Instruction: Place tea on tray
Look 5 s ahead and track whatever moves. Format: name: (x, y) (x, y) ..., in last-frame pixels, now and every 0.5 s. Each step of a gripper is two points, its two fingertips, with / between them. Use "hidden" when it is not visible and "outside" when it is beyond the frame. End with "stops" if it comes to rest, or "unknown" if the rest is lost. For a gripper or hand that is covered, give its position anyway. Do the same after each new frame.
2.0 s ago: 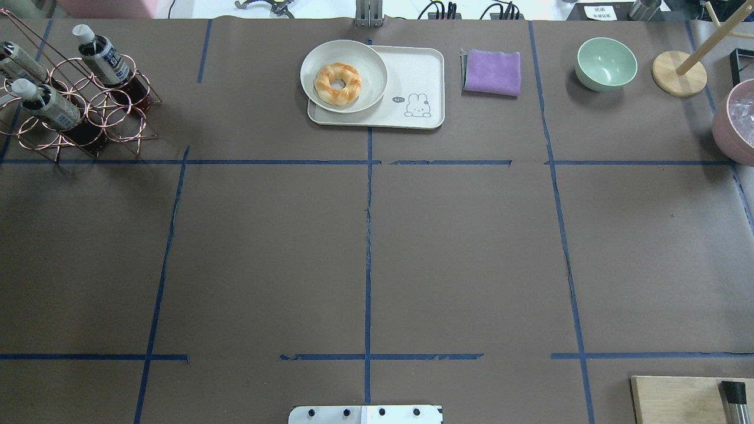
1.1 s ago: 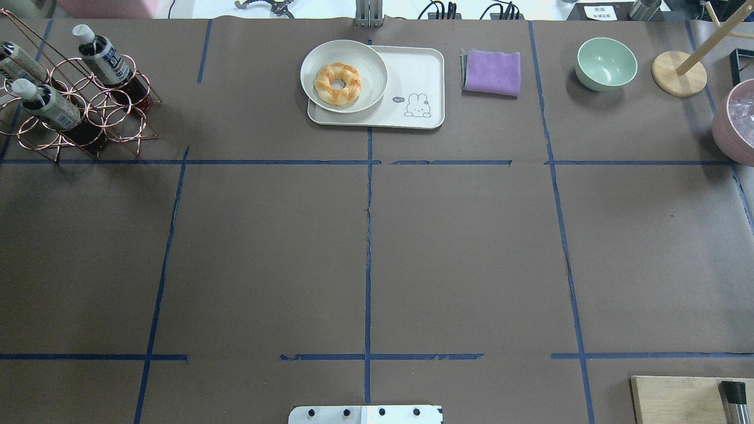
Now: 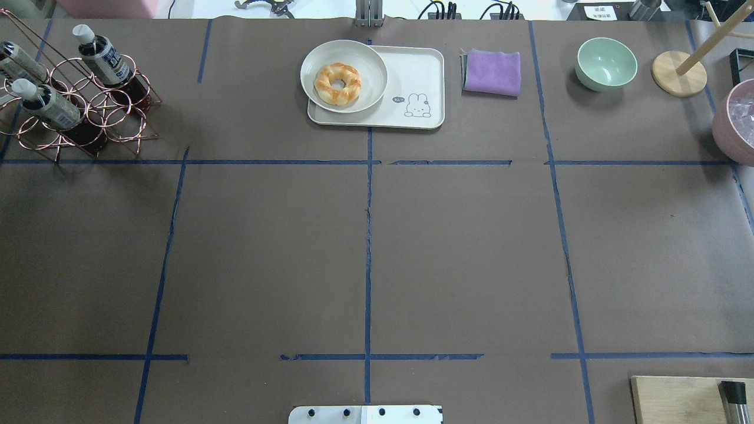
robot's left gripper: outside outside outside outside outside outside/(23, 80) outside/(47, 83) (11, 87)/(58, 91) (17, 88)/(58, 92) stops

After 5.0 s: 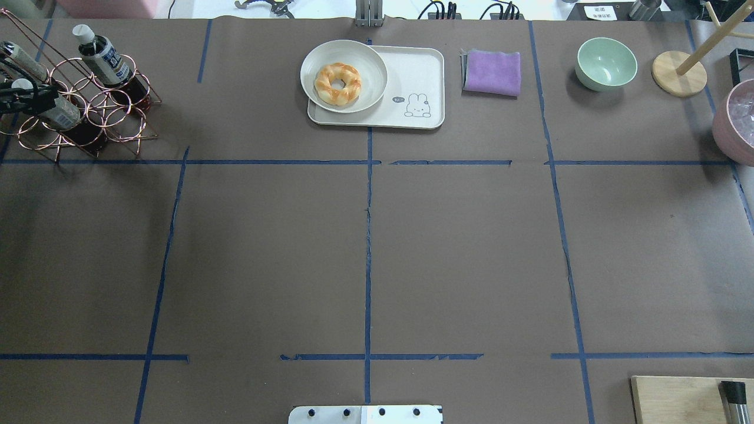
dark tea bottle with white cap: (62, 117) (62, 117) (62, 117) (54, 111) (36, 98) (34, 92) (14, 90) (33, 95) (116, 114) (241, 171) (331, 196)
robot's left gripper: (19, 87)/(57, 91) (16, 85)/(53, 89) (18, 84)/(50, 87) (18, 78)/(37, 80) outside/(7, 60) outside outside outside (80, 67)/(104, 67) (218, 130)/(240, 130) (308, 157)/(328, 157)

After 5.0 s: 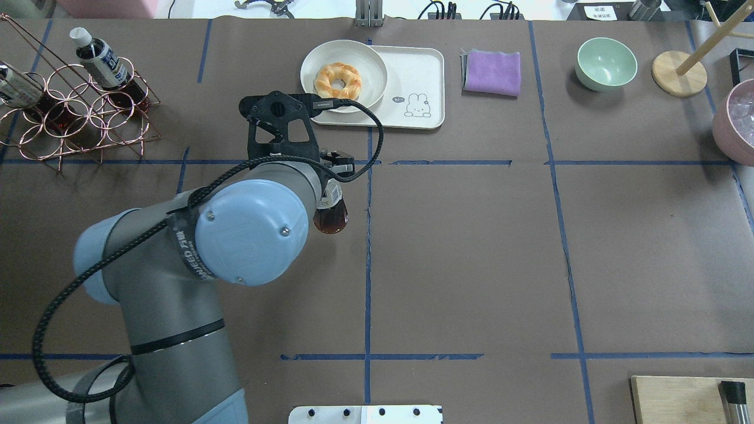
dark tea bottle with white cap: (329, 196) (362, 198) (369, 202) stops
robot's left gripper: (305, 156)/(325, 156) (346, 160)/(365, 159) (350, 166)/(369, 165) (346, 170)/(372, 168) (336, 167)/(391, 163) (302, 154)/(361, 149) (195, 149)/(254, 153) (96, 156)/(156, 164) (10, 159)/(70, 173) outside/(8, 162) outside
robot's right gripper: outside outside outside outside outside outside outside (671, 93)/(723, 91) (516, 106)/(573, 111) (399, 137)/(457, 143) (349, 153)/(405, 161)

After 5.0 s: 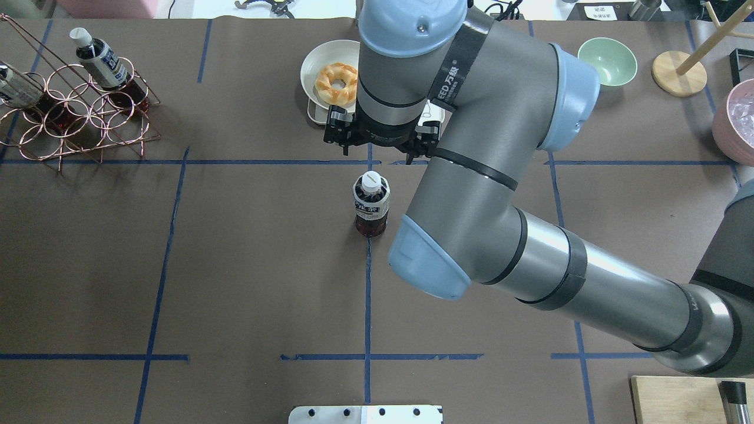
dark tea bottle with white cap: (371, 205) (371, 205) (371, 205) (371, 205) (371, 205) (374, 188) (384, 140) (393, 88) (412, 58) (421, 53) (422, 57)
robot's right gripper: (350, 151)/(406, 159) (340, 172)/(392, 178) (342, 185)/(386, 188) (353, 182)/(388, 185) (360, 181)/(386, 182) (365, 167)/(384, 169) (379, 112)/(399, 114) (389, 58)/(407, 61) (413, 22)/(431, 24) (420, 26)/(437, 27) (422, 30)/(439, 31)

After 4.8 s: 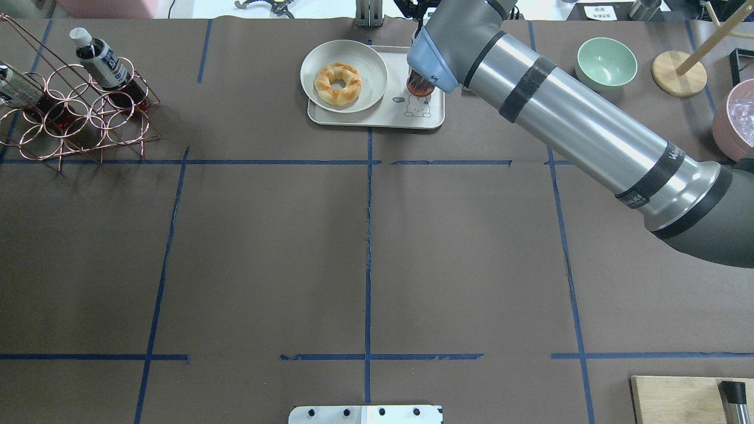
robot's right gripper: (422, 29)/(438, 30) (421, 32)/(439, 33) (410, 20)/(456, 22) (451, 19)/(502, 23) (584, 68)/(636, 64) (721, 104)/outside outside outside outside outside outside

